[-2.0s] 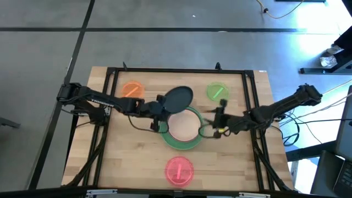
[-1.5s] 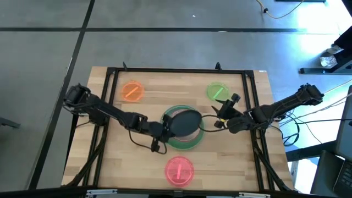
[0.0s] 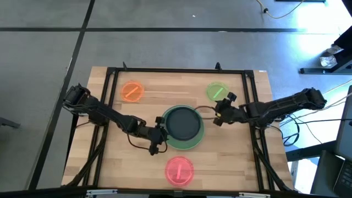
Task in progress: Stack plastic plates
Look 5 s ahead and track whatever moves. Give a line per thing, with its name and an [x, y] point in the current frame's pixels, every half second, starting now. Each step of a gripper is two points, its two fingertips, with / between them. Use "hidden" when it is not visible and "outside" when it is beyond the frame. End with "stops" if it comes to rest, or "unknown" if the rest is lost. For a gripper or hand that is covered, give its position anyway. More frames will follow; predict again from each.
small translucent green plate: [218, 92] [218, 92] [218, 92] [217, 91] [208, 98] [195, 106] [185, 116] [183, 120] stops
robot's left gripper: [169, 135]/[168, 139] [170, 147]/[169, 151] [168, 144]/[167, 148] [168, 144]/[167, 148] [168, 144]/[167, 148] [168, 144]/[166, 148] [168, 144]/[166, 149] [168, 145]/[166, 149] [168, 145]/[166, 149] [163, 131]/[163, 134] [148, 106]/[149, 110]
robot's right gripper: [212, 107]/[215, 102] [213, 104]/[216, 100] [210, 104]/[213, 99] [211, 101]/[213, 97] [212, 99]/[212, 99] [198, 104]/[198, 104] [188, 129]/[188, 129] [188, 132]/[188, 132] [187, 135]/[186, 131] [188, 140]/[187, 134] [187, 135]/[186, 129]

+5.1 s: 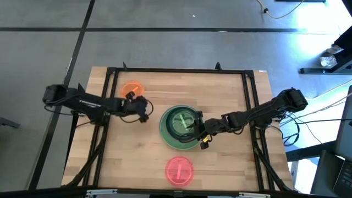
small translucent orange plate: [132, 91] [132, 91] [137, 92] [146, 94] [155, 97] [171, 110] [181, 120] stops
robot's left gripper: [145, 104]/[147, 106] [139, 98]/[141, 101] [138, 98]/[138, 99] [142, 101]/[142, 101] [159, 105]/[159, 105] [171, 122]/[171, 122] [177, 131]/[177, 132] [177, 135]/[177, 135] [176, 139]/[175, 142] [165, 163]/[163, 167] [167, 176]/[164, 179]
robot's right gripper: [187, 135]/[186, 129] [188, 135]/[187, 129] [188, 134]/[187, 128] [188, 134]/[187, 128] [188, 134]/[187, 128] [189, 134]/[188, 127] [200, 145]/[198, 139] [202, 148]/[201, 142] [202, 148]/[200, 142] [198, 151]/[197, 145] [196, 154]/[195, 148]

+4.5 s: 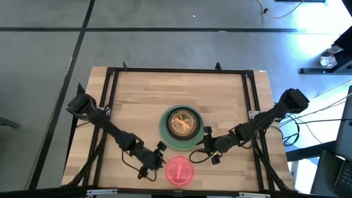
translucent pink plate: [179, 171] [180, 172] [179, 172] [179, 169] [178, 167] [176, 162] [171, 163] [163, 171] [161, 174] stops
robot's left gripper: [165, 163]/[163, 167] [167, 176]/[164, 179] [171, 171]/[169, 174] [171, 171]/[170, 172] [169, 173]/[169, 173] [168, 171]/[168, 171] [172, 158]/[172, 158] [172, 154]/[172, 154] [160, 157]/[160, 161] [156, 157]/[156, 161] [156, 157]/[157, 160]
robot's right gripper: [198, 151]/[197, 145] [196, 154]/[195, 148] [196, 153]/[195, 147] [195, 151]/[194, 146] [194, 152]/[194, 146] [200, 149]/[200, 142] [199, 138]/[200, 132] stops

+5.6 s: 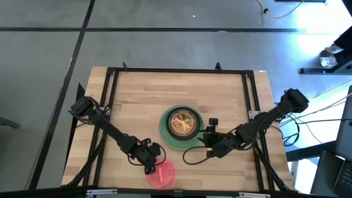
translucent pink plate: [161, 174] [160, 174] [161, 168] [172, 144] [181, 121] [182, 122] stops
robot's left gripper: [156, 158]/[156, 161] [158, 159]/[158, 162] [159, 158]/[159, 158] [168, 130]/[168, 130] [176, 108]/[176, 108] [176, 109]/[177, 110] [173, 114]/[174, 117] [161, 117]/[161, 117] [149, 114]/[149, 114] [142, 109]/[142, 109] [138, 106]/[138, 106]
robot's right gripper: [198, 138]/[198, 131] [198, 137]/[198, 131] [198, 137]/[198, 131] [198, 137]/[198, 131] [198, 136]/[198, 130] [198, 136]/[199, 130] [199, 132]/[200, 126] [203, 128]/[203, 127] [208, 118]/[208, 117] [214, 117]/[214, 116] [219, 113]/[219, 112]

